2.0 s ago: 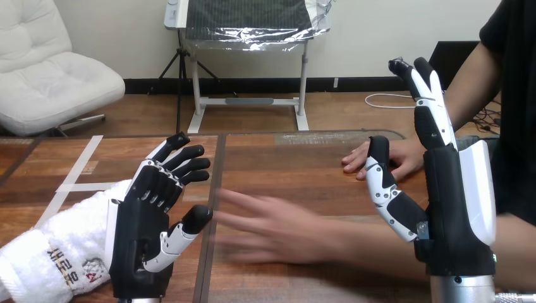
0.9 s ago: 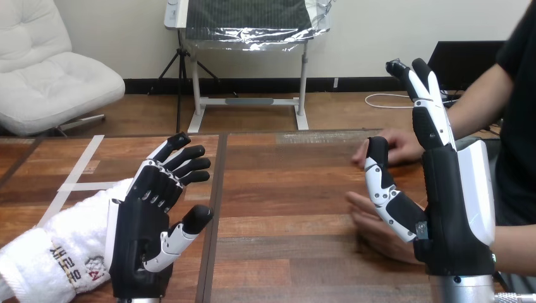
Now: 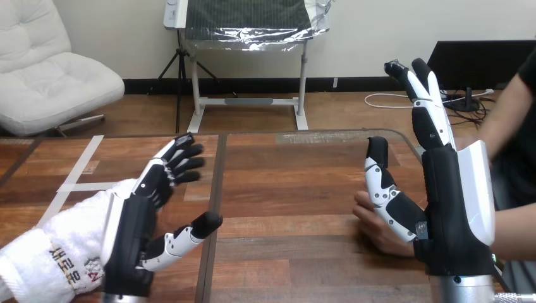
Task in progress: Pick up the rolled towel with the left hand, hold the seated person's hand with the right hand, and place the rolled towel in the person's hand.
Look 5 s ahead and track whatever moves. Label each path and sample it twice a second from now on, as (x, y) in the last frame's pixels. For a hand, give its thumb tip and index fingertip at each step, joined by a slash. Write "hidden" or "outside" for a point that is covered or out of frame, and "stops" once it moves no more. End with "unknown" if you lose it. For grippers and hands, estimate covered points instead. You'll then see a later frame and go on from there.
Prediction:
left robot hand: (219, 218)/(200, 176) (200, 213)/(152, 136) (175, 208)/(105, 128) (156, 200)/(88, 122) (154, 201)/(89, 130) (161, 218)/(111, 149) (154, 226)/(110, 162) (153, 232)/(110, 171) (152, 238)/(111, 180) (152, 239)/(108, 186) (148, 238)/(106, 192)
right robot hand: (376, 138)/(387, 64) (375, 139)/(386, 65) (375, 139)/(389, 64) (375, 138)/(390, 63) (375, 137)/(390, 62) (375, 137)/(390, 62) (377, 137)/(391, 63) (376, 138)/(387, 67) (375, 139)/(383, 71) (376, 140)/(378, 75) (380, 139)/(368, 90)
human hand on the left: (369, 194)/(355, 196) (358, 184)/(350, 199) (364, 186)/(353, 202) (367, 192)/(354, 202) (368, 195)/(355, 203) (368, 195)/(355, 203) (368, 194)/(356, 203) (367, 192)/(356, 203) stops

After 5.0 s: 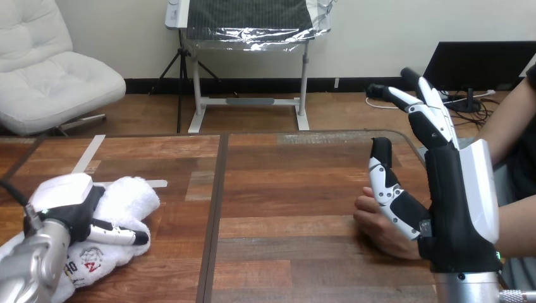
rolled white towel: (73, 238) (78, 238) (93, 237) (121, 234) (136, 228) (145, 223) (176, 216) (207, 209) (232, 193) (234, 184) (231, 183)
left robot hand: (148, 238)/(106, 192) (146, 232)/(114, 187) (151, 225)/(118, 184) (163, 215)/(125, 179) (173, 204)/(128, 176) (176, 198)/(131, 175) (198, 192)/(155, 171) (219, 185)/(179, 167) (246, 171)/(206, 151) (248, 162)/(209, 143) (246, 161)/(206, 142)
right robot hand: (380, 139)/(368, 90) (382, 138)/(363, 99) (382, 137)/(361, 102) (383, 136)/(361, 103) (384, 136)/(361, 103) (384, 134)/(362, 100) (382, 142)/(365, 100) (381, 150)/(368, 100) (387, 202)/(389, 129) (416, 233)/(419, 152) (450, 247)/(445, 171)

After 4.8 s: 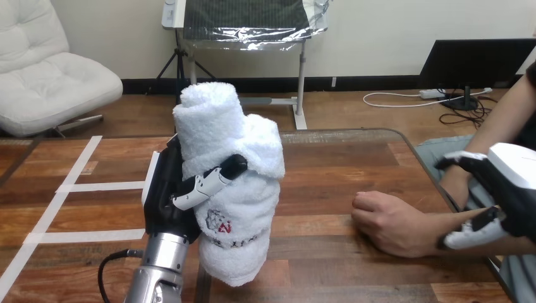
rolled white towel: (231, 183) (232, 183) (233, 183) (232, 183) (231, 183) (226, 184) (224, 186) (224, 188) (223, 188) (222, 189) (223, 193)
left robot hand: (245, 161)/(206, 142) (246, 162)/(207, 142) (247, 162)/(208, 142) (246, 162)/(207, 143) (244, 162)/(206, 143) (239, 162)/(201, 143) (238, 163)/(199, 145) (237, 165)/(199, 147) (237, 166)/(198, 147) stops
right robot hand: (438, 243)/(436, 164) (467, 254)/(458, 181) (472, 257)/(456, 188) (478, 266)/(458, 197) (478, 273)/(454, 207) (478, 279)/(452, 212) (475, 282)/(450, 214) (472, 282)/(448, 214) (467, 278)/(446, 213) (458, 270)/(444, 211) (448, 259)/(442, 207)

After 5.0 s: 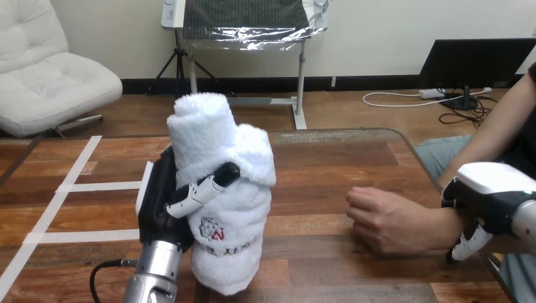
rolled white towel: (223, 193) (226, 203) (236, 201) (247, 197) (261, 189) (279, 179) (284, 181) (289, 182) (293, 185) (296, 187) (297, 189)
left robot hand: (238, 168)/(199, 151) (240, 172)/(205, 160) (251, 169)/(217, 158) (263, 164)/(230, 154) (279, 155)/(247, 146) (298, 146)/(265, 137) (307, 148)/(273, 137) (316, 150)/(281, 138) (323, 153)/(287, 140) (326, 155)/(290, 142) (328, 157)/(292, 145)
right robot hand: (448, 259)/(442, 207) (446, 249)/(443, 197) (443, 236)/(443, 185) (439, 224)/(442, 174) (435, 216)/(440, 164) (431, 212)/(437, 159) (429, 211)/(436, 158) (427, 210)/(435, 157) (426, 209)/(434, 157) (427, 210)/(434, 158) (428, 213)/(436, 160)
human hand on the left: (353, 189)/(347, 198) (348, 176)/(342, 182) (345, 156)/(330, 166) (342, 138)/(321, 151) (341, 125)/(316, 135) (339, 118)/(311, 123) (336, 119)/(307, 121) (334, 120)/(302, 120) (332, 122)/(299, 121) (330, 128)/(298, 120) (330, 131)/(299, 120)

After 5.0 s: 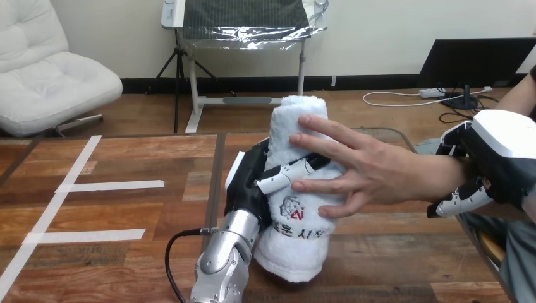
rolled white towel: (297, 189) (302, 193) (307, 197) (308, 199) (311, 200) (314, 202) (316, 204) (317, 204) (318, 204) stops
left robot hand: (328, 157)/(292, 145) (333, 159)/(297, 148) (337, 162)/(301, 151) (339, 164)/(304, 152) (343, 166)/(307, 153) (346, 169)/(310, 155) (347, 171)/(311, 156) (348, 172)/(312, 157) (348, 171)/(312, 156) stops
human hand on the left: (330, 131)/(299, 120) (331, 134)/(301, 121) (332, 135)/(304, 116) (333, 136)/(306, 119) (334, 138)/(307, 124) (335, 141)/(307, 130) (335, 143)/(307, 133) (336, 144)/(308, 135) (337, 144)/(309, 134) (338, 143)/(310, 133) (341, 142)/(314, 132)

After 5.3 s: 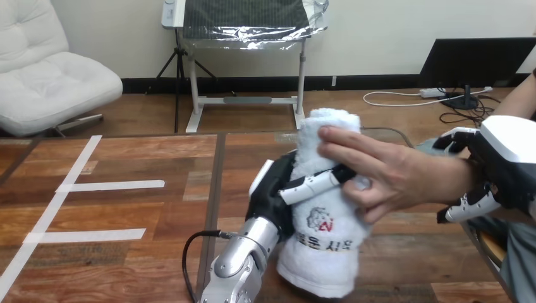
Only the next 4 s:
rolled white towel: (326, 203) (343, 199) (356, 193) (359, 192) (355, 192) (350, 191) (346, 190) (343, 188) (343, 183)
left robot hand: (355, 169)/(320, 153) (372, 160)/(339, 145) (385, 157)/(353, 136) (390, 162)/(359, 128) (386, 167)/(355, 128) (369, 169)/(345, 123) (347, 174)/(330, 121) (320, 178)/(309, 121) (305, 180)/(296, 121)
right robot hand: (438, 218)/(432, 146) (438, 227)/(433, 141) (438, 232)/(435, 145) (434, 234)/(435, 145) (427, 233)/(429, 142) (420, 229)/(424, 141) (415, 224)/(419, 137) (411, 220)/(414, 133) (407, 218)/(411, 131)
human hand on the left: (346, 142)/(319, 131) (363, 136)/(338, 124) (381, 129)/(360, 114) (386, 128)/(367, 113) (381, 132)/(358, 121) (376, 133)/(353, 122) (371, 133)/(347, 123) (366, 131)/(342, 121) (365, 127)/(341, 116)

